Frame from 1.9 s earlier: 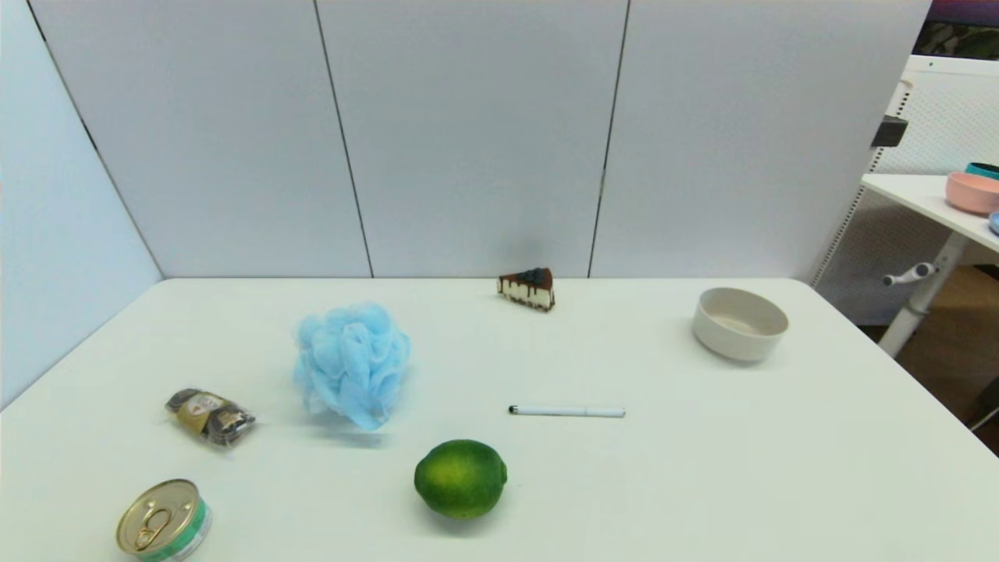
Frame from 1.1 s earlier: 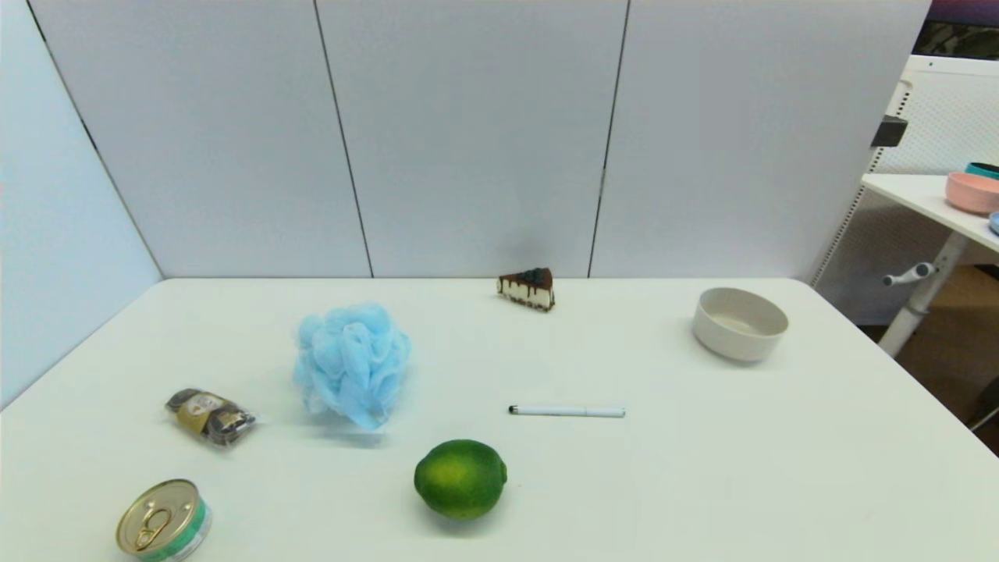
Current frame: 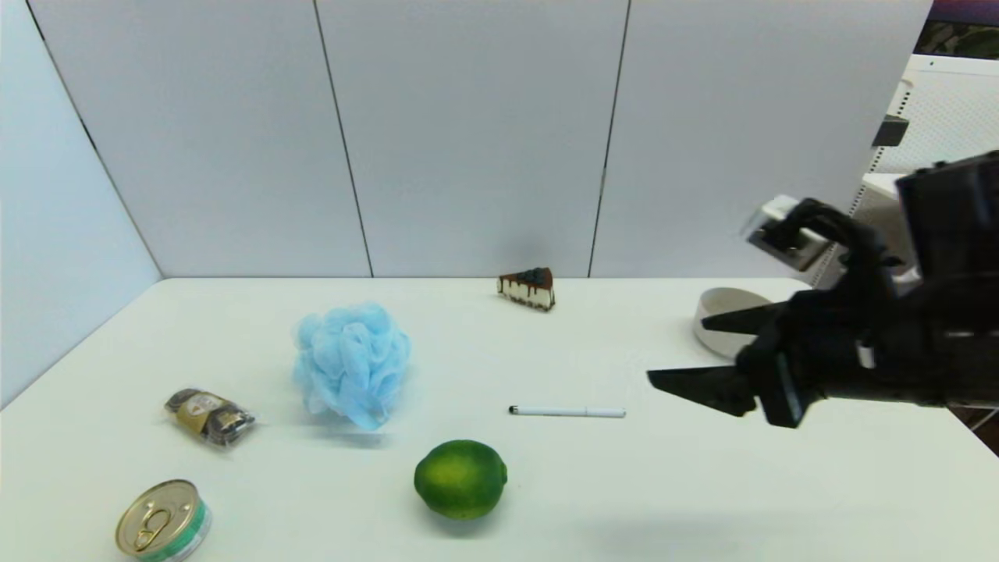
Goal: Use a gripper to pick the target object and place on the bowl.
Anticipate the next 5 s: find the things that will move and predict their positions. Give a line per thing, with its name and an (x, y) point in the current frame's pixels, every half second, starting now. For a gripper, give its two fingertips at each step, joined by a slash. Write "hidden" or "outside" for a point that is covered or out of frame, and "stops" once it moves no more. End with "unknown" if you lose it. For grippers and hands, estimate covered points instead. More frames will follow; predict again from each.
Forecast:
blue bath loofah: (353, 365) (353, 365) (353, 365) (353, 365) (353, 365) (352, 368) (350, 369) (349, 369) (347, 370) (345, 355) (380, 319)
black robot gripper: (648, 376)/(702, 323) (494, 343)/(542, 310) (383, 309)/(453, 265) (322, 291)/(393, 252) (302, 309)/(372, 268) (302, 343)/(369, 297) (309, 360)/(363, 321) (318, 369)/(354, 340) (327, 377)/(346, 360) (334, 365)/(347, 352) (370, 329)/(382, 317)

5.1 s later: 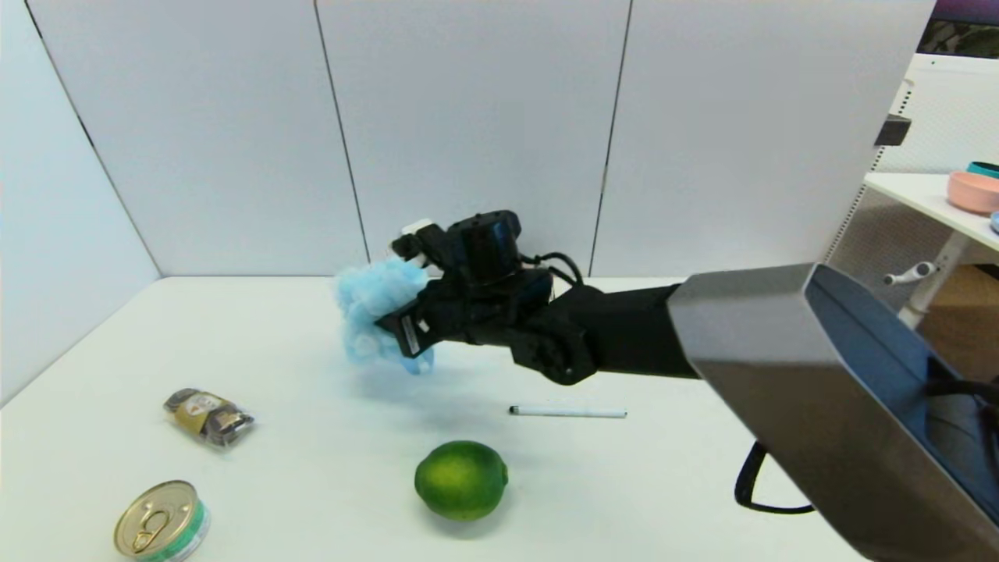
blue bath loofah: (386, 314) (498, 256) (642, 225) (680, 244) (719, 264) (756, 283) stops
black robot gripper: (376, 323)/(387, 312) (485, 259)/(495, 253) (627, 231)/(632, 226) (666, 250)/(668, 245) (704, 269)/(703, 264) (740, 287)/(736, 281) (736, 291)/(724, 289) (733, 294)/(711, 296) (732, 292)/(708, 295) (741, 271)/(730, 271) (778, 245)/(777, 245)

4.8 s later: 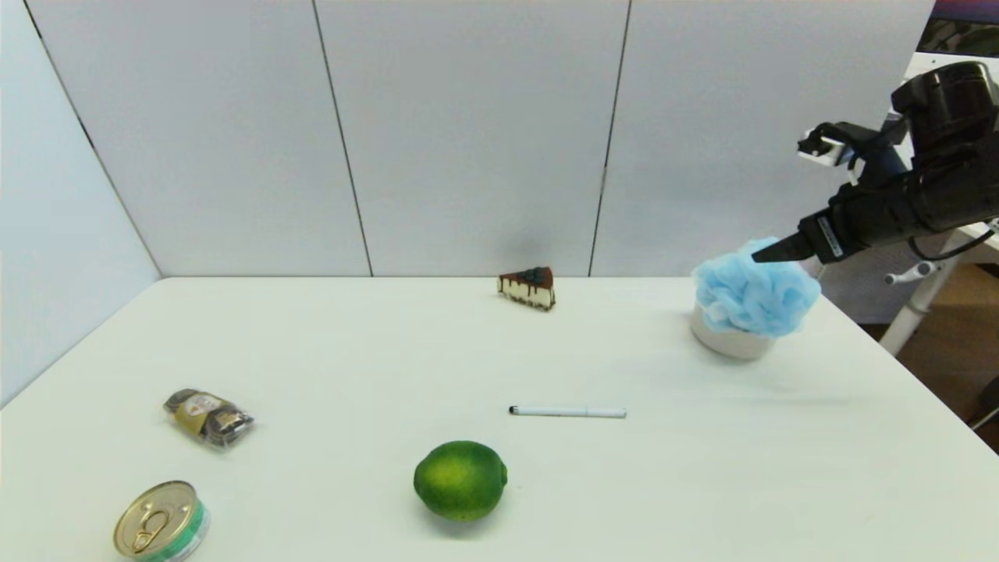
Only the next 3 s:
black robot gripper: (752, 256)/(746, 258) (817, 228)/(822, 225) outside outside outside outside outside

